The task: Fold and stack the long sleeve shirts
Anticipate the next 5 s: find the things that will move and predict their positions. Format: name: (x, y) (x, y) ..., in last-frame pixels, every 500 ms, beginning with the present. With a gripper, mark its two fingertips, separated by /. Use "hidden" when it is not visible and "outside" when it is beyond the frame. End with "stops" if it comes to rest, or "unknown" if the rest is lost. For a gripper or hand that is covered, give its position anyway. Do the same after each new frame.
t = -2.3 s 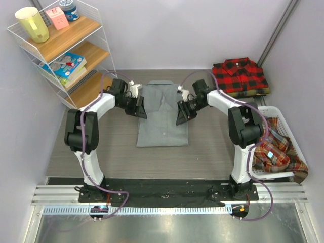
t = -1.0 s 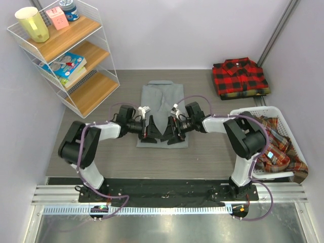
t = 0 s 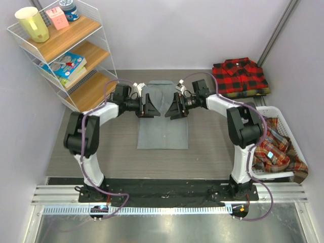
grey button-up shirt: (163, 115) (164, 118) (164, 119) (164, 119) (164, 121) (164, 128) (164, 132) (164, 132) (164, 134) (167, 142) (168, 145)
robot's left gripper: (154, 117)/(160, 114) (148, 125)/(153, 119) (142, 120)/(149, 129) (153, 153)/(153, 164) (160, 150)/(160, 152) (157, 159)/(157, 159) (154, 162)/(154, 162) (153, 162)/(153, 163) (156, 162)/(156, 162) (159, 151)/(159, 151) (160, 138)/(160, 138)
robot's right gripper: (166, 116)/(171, 119) (172, 122)/(176, 125) (171, 115)/(174, 115) (164, 132)/(166, 131) (164, 132)/(165, 132) (164, 129)/(166, 129) (165, 132)/(167, 131) (164, 133)/(164, 133) (165, 141)/(165, 141) (166, 160)/(166, 160) (166, 164)/(166, 164)

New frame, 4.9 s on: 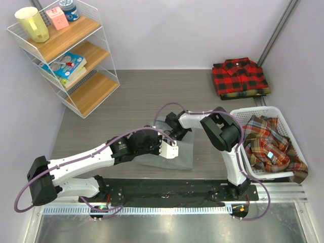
grey button-up shirt: (168, 145) (168, 146) (169, 146) (168, 148) (167, 151) (165, 157) (166, 157) (167, 151) (166, 149) (165, 152) (164, 156)
robot's left gripper: (159, 139)/(159, 139) (164, 139)/(164, 139) (164, 140)/(164, 140) (168, 132)/(168, 132) (168, 136)/(168, 136) (164, 149)/(164, 149) (167, 141)/(167, 141) (168, 133)/(168, 133) (168, 131)/(168, 132) (163, 145)/(163, 145) (164, 143)/(164, 143)
robot's right gripper: (166, 164)/(166, 164) (164, 148)/(165, 147) (175, 120)/(176, 119) (175, 124)/(176, 123) (173, 132)/(174, 132) (174, 132)/(175, 132) (175, 133)/(176, 132) (175, 133)/(176, 132) (175, 132)/(176, 131) (172, 132)/(173, 132) (169, 143)/(169, 143)

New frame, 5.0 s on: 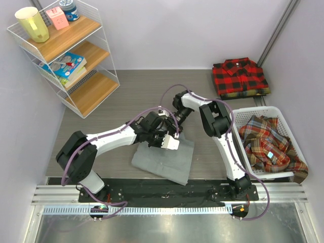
grey button-up shirt: (164, 156) (166, 152) (166, 147) (166, 147) (166, 147) (165, 144) (166, 137) (167, 134) stops
robot's left gripper: (164, 144)/(163, 144) (167, 130)/(167, 131) (163, 123)/(162, 129) (145, 113)/(149, 120) (147, 120)/(151, 125) (149, 121)/(149, 121) (148, 118)/(148, 118) (131, 122)/(141, 120) (140, 136)/(146, 132) (145, 145)/(145, 145) (135, 140)/(141, 137)
robot's right gripper: (169, 143)/(169, 143) (169, 143)/(169, 143) (168, 134)/(170, 132) (181, 112)/(186, 107) (185, 130)/(190, 126) (187, 124)/(187, 124) (185, 119)/(185, 119) (184, 106)/(191, 103) (167, 134)/(170, 134) (166, 134)/(169, 134) (164, 131)/(170, 131)

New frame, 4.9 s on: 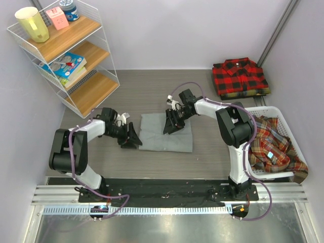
grey button-up shirt: (166, 133) (166, 133) (166, 134) (167, 134) (170, 133) (169, 134) (168, 134) (168, 134) (165, 131) (126, 83) (135, 110)
robot's left gripper: (136, 147)/(142, 144) (153, 145)/(159, 144) (148, 149)/(153, 145) (154, 123)/(159, 120) (157, 151)/(163, 149) (138, 134)/(145, 130) (147, 134)/(151, 131) (151, 133)/(153, 130) (150, 127)/(150, 127) (125, 79)/(125, 79) (148, 124)/(148, 124)
robot's right gripper: (164, 133)/(169, 133) (166, 138)/(171, 140) (175, 141)/(179, 146) (173, 119)/(176, 120) (159, 119)/(163, 118) (166, 115)/(170, 110) (172, 134)/(177, 130) (173, 134)/(178, 130) (173, 131)/(181, 127) (188, 124)/(197, 122) (194, 127)/(203, 126)

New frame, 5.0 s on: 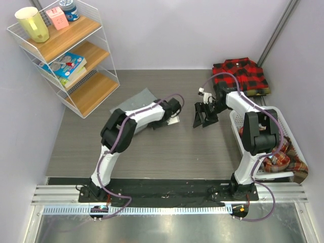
grey button-up shirt: (136, 111) (148, 122) (150, 125) (159, 138) (161, 141) (158, 136) (156, 136) stops
robot's left gripper: (148, 124)/(148, 125) (165, 128)/(170, 135) (136, 129)/(138, 133) (181, 152)/(183, 159) (134, 105)/(147, 112) (130, 118)/(140, 119) (134, 133)/(140, 131) (143, 125)/(146, 125) (136, 126)/(141, 125) (155, 127)/(159, 132) (158, 134)/(162, 140)
robot's right gripper: (194, 127)/(203, 126) (196, 127)/(205, 127) (194, 129)/(203, 130) (199, 118)/(209, 119) (183, 134)/(191, 131) (179, 126)/(181, 124) (175, 99)/(180, 93) (171, 132)/(175, 131) (175, 131)/(179, 131) (178, 136)/(179, 136) (177, 147)/(179, 148)

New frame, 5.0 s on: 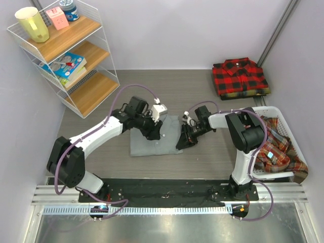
grey button-up shirt: (156, 135) (156, 135) (154, 135) (156, 134) (159, 131) (183, 108) (207, 86) (219, 77) (221, 71) (229, 65) (232, 70)
robot's left gripper: (157, 133)/(160, 138) (177, 150)/(177, 157) (177, 148)/(177, 148) (179, 145)/(179, 145) (178, 140)/(178, 141) (157, 130)/(163, 144) (148, 138)/(157, 149) (146, 139)/(155, 150) (144, 140)/(153, 151) stops
robot's right gripper: (176, 147)/(179, 148) (188, 137)/(192, 140) (185, 136)/(193, 144) (174, 130)/(179, 138) (169, 127)/(170, 128) (191, 98)/(191, 98) (215, 75)/(215, 74) (220, 66)/(221, 66) (223, 60)/(224, 59) (237, 53)/(238, 52) (243, 59)/(243, 59)

